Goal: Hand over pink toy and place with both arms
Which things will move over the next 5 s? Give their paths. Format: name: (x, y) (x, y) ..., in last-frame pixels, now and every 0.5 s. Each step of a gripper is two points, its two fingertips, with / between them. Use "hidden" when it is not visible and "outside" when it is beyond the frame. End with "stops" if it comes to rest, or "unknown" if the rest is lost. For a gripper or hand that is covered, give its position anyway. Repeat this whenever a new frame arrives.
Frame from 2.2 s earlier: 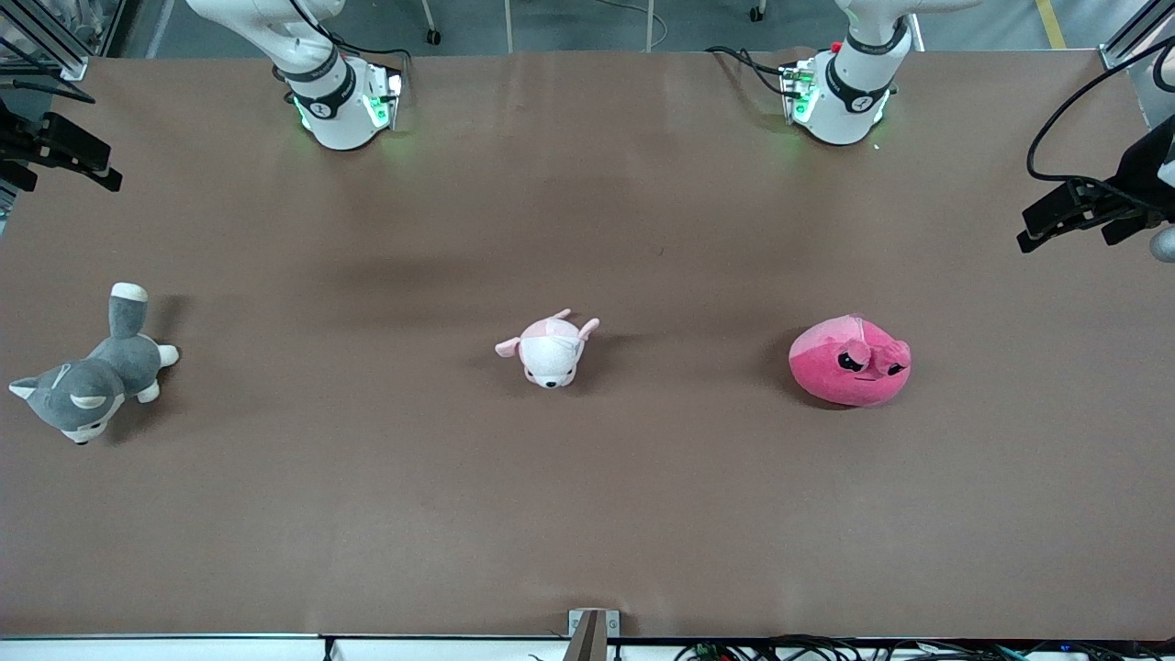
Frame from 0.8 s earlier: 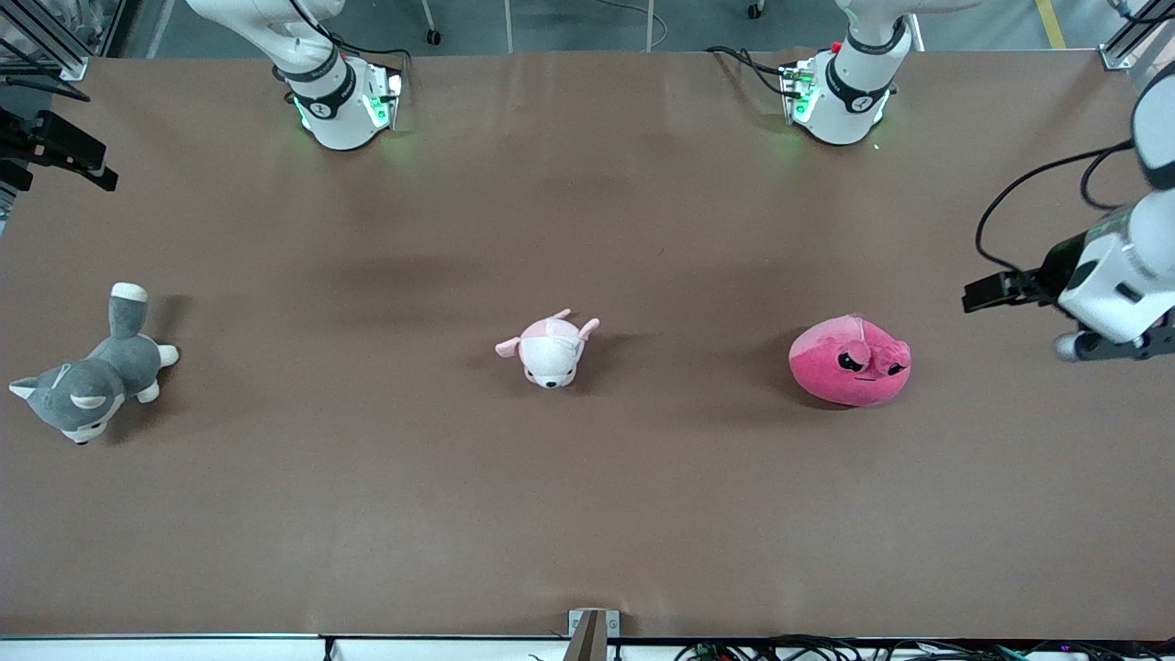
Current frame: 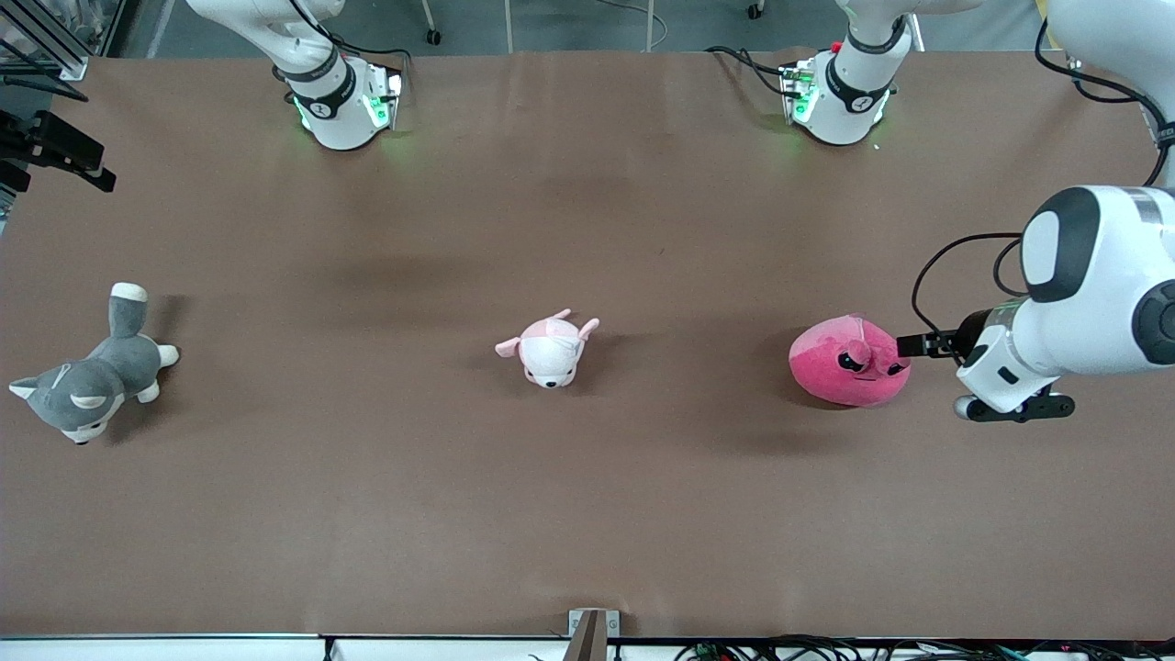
round bright pink plush toy: (848, 362) (848, 362) (848, 362) (848, 362) (847, 362) (841, 365) (803, 364) (679, 339) (580, 315) (537, 302) (515, 302)
robot's left gripper: (903, 349)/(962, 345) (885, 363)/(941, 360) (879, 364)/(932, 361) (878, 363)/(913, 361) (876, 362)/(902, 361) (877, 363)/(883, 362) (843, 345)/(849, 345) (693, 303)/(699, 302) (590, 280)/(597, 279) (537, 259)/(543, 258) (494, 256)/(500, 255)
robot's right gripper: (30, 184)/(110, 185) (30, 184)/(110, 185) (30, 184)/(110, 185) (24, 191)/(105, 192) (26, 190)/(106, 191) (26, 191)/(106, 191) (50, 228)/(126, 230) (88, 271)/(158, 274) (196, 271)/(256, 286) (347, 252)/(393, 290) (410, 256)/(444, 305)

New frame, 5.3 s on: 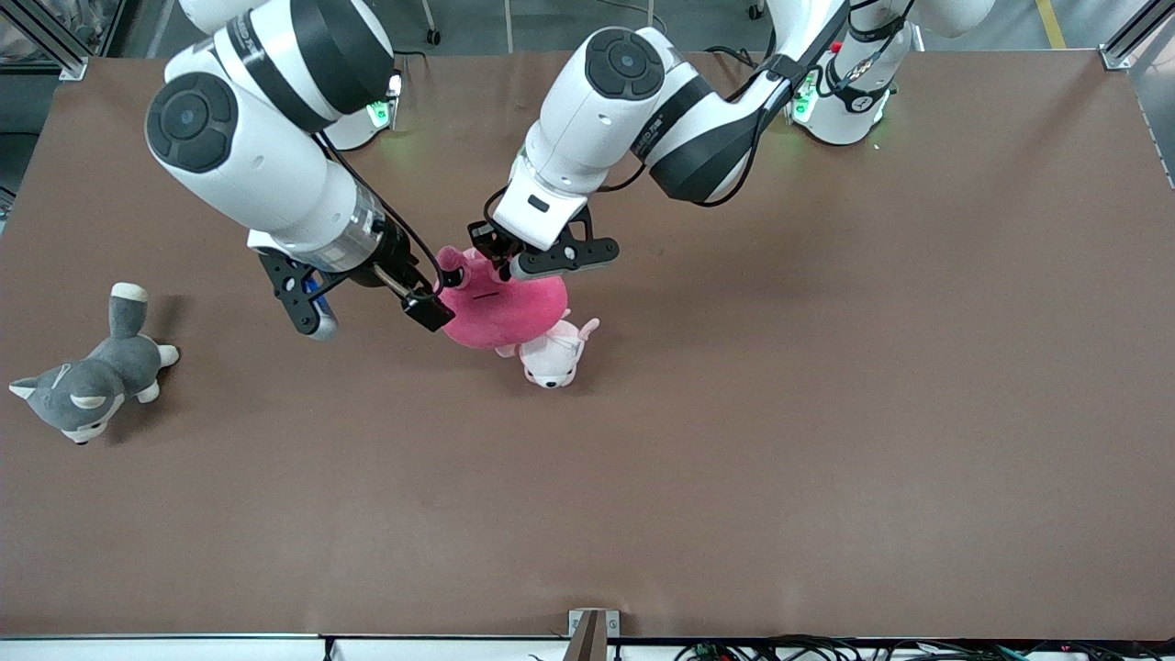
round bright pink plush toy: (501, 301) (500, 301) (498, 301) (497, 301) (497, 300) (486, 301) (442, 314) (398, 327) (348, 334) (294, 336) (288, 334)
robot's left gripper: (494, 262)/(500, 261) (493, 262)/(499, 261) (493, 262)/(499, 261) (493, 262)/(499, 261) (493, 262)/(499, 261) (492, 262)/(499, 261) (488, 261)/(498, 260) (460, 242)/(511, 239) (532, 177)/(604, 177) (698, 135)/(776, 143) (863, 150)/(943, 163)
robot's right gripper: (414, 267)/(447, 317) (418, 270)/(451, 320) (427, 259)/(461, 307) (429, 247)/(464, 293) (439, 248)/(469, 285) (451, 261)/(461, 273) (438, 269)/(443, 276) (362, 292)/(369, 298) (284, 313)/(290, 318) (247, 316)/(253, 320) (245, 312)/(250, 316)

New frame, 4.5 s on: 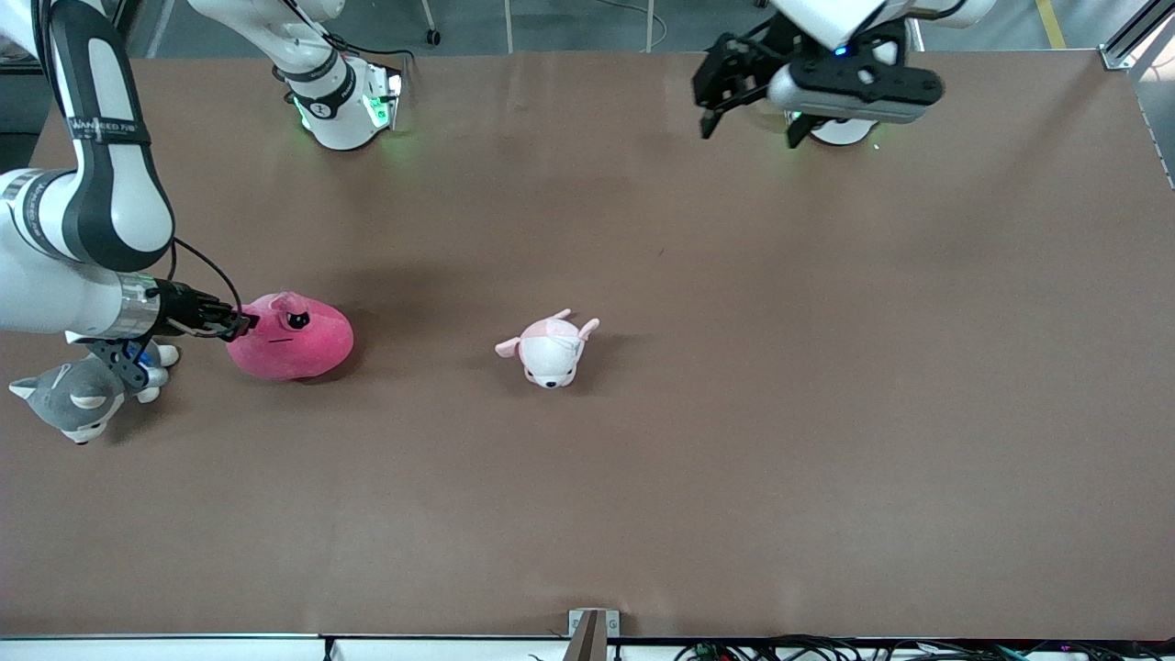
robot's left gripper: (708, 133)/(787, 142) (871, 151)/(951, 164) (930, 180)/(1012, 181) (988, 213)/(1070, 208) (1020, 239)/(1096, 233) stops
robot's right gripper: (247, 316)/(252, 320) (245, 312)/(250, 316) (231, 312)/(253, 327) (174, 329)/(223, 343) (82, 319)/(147, 322) (50, 284)/(121, 286) (38, 279)/(111, 281) (52, 255)/(125, 254) (67, 223)/(139, 222) (70, 204)/(143, 203) (56, 188)/(131, 188)

